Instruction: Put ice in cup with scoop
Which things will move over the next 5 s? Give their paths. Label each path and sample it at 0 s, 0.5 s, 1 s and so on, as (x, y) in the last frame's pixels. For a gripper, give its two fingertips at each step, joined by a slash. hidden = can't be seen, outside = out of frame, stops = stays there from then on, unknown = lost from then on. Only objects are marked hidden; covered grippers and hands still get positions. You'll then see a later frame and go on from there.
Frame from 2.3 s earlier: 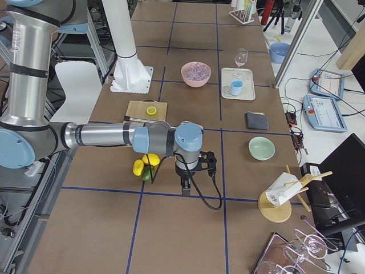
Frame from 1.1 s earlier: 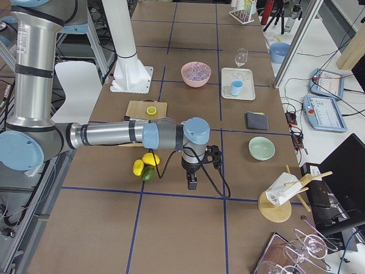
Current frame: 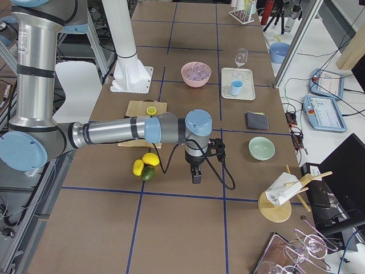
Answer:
robot's left gripper: outside outside/(208, 1) (214, 10)/(206, 13) (212, 32)/(201, 33) (207, 51)/(196, 52) (200, 64)/(188, 64) (199, 67)/(188, 67) stops
robot's right gripper: (192, 162)/(195, 181) (194, 155)/(198, 173) (196, 151)/(200, 169) (196, 150)/(201, 168) (195, 144)/(200, 161) (196, 133)/(200, 149) (196, 118)/(199, 133) (190, 108)/(191, 122) (177, 113)/(177, 126) (171, 119)/(169, 130) (168, 122)/(167, 132)

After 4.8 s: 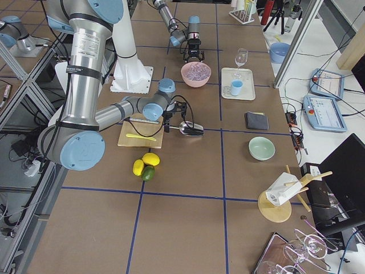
metal scoop: (188, 129) (188, 126) (189, 122) (189, 119) (188, 107) (188, 95) (186, 83) (183, 70) stops
robot's right gripper: (169, 121)/(168, 132) (167, 124)/(167, 131) (167, 125)/(167, 128) (168, 118)/(168, 121) (169, 113)/(170, 116) (170, 105)/(172, 108) (169, 91)/(171, 93) (166, 76)/(168, 78) (167, 70)/(170, 71) (169, 67)/(172, 68) (168, 67)/(171, 68)

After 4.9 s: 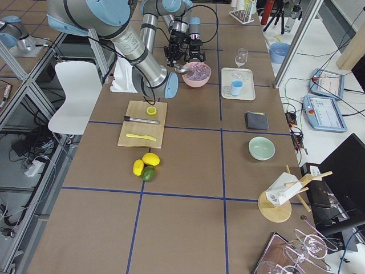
metal scoop: (181, 69) (184, 70) (188, 70) (192, 71) (195, 71) (196, 71) (195, 70) (194, 69) (197, 67) (200, 64) (206, 64)
clear ice cubes: (197, 72) (197, 72) (197, 71) (198, 71) (199, 70) (200, 68) (198, 68) (196, 67) (199, 64) (203, 62) (209, 62)
robot's right gripper: (168, 67)/(171, 68) (171, 67)/(174, 68) (175, 70)/(178, 71) (179, 74)/(181, 75) (180, 81)/(183, 82) (181, 88)/(183, 89) (181, 90)/(184, 91) (181, 86)/(183, 87) (180, 83)/(183, 84) (182, 76)/(184, 78) (187, 74)/(189, 75)

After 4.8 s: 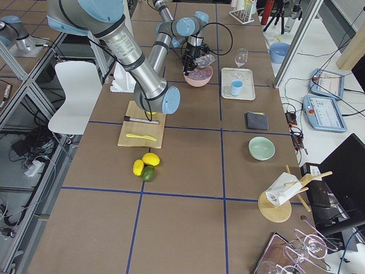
metal scoop: (202, 62) (212, 67) (221, 73) (228, 77) (229, 78) (228, 78) stops
clear ice cubes: (205, 60) (214, 65) (224, 70) (231, 75) (232, 76) (231, 75) (230, 75) (231, 75) (231, 76) (233, 79) (237, 84)
robot's right gripper: (184, 74)/(186, 76) (195, 74)/(196, 76) (204, 79)/(205, 81) (208, 83)/(210, 85) (209, 84)/(211, 85) (209, 81)/(211, 82) (208, 80)/(211, 81) (208, 80)/(211, 80) (209, 80)/(211, 80) (210, 78)/(213, 79) (210, 77)/(213, 77)

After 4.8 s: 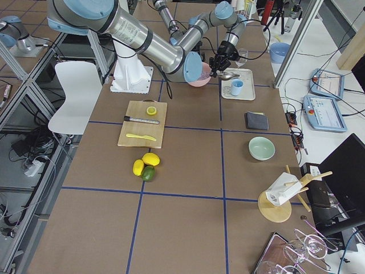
metal scoop: (226, 75) (227, 75) (227, 75) (227, 74) (227, 75) (225, 82) (224, 89) (216, 102) (207, 113) (198, 120) (192, 125)
robot's right gripper: (210, 77)/(213, 77) (210, 76)/(213, 77) (211, 76)/(213, 76) (211, 75)/(213, 76) (211, 74)/(213, 75) (211, 77)/(213, 78) (204, 88)/(206, 90) (190, 105)/(191, 108) (180, 119)/(180, 122) (172, 125)/(172, 127) (168, 125)/(168, 128)

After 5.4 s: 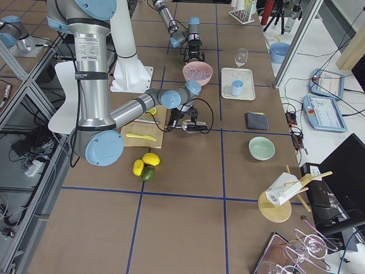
robot's left gripper: (200, 69)/(188, 69) (200, 69)/(188, 69) (200, 69)/(188, 69) (200, 69)/(188, 69) (200, 69)/(188, 69) (200, 68)/(189, 68) (203, 64)/(192, 65) (213, 53)/(202, 55) (222, 38)/(212, 41) (230, 18)/(221, 22) outside/(222, 1)
robot's right gripper: (168, 127)/(168, 130) (169, 130)/(169, 132) (170, 124)/(170, 134) (176, 118)/(176, 130) (192, 109)/(192, 121) (199, 125)/(204, 139) (190, 153)/(196, 171) (183, 167)/(186, 186) (181, 169)/(184, 189) stops

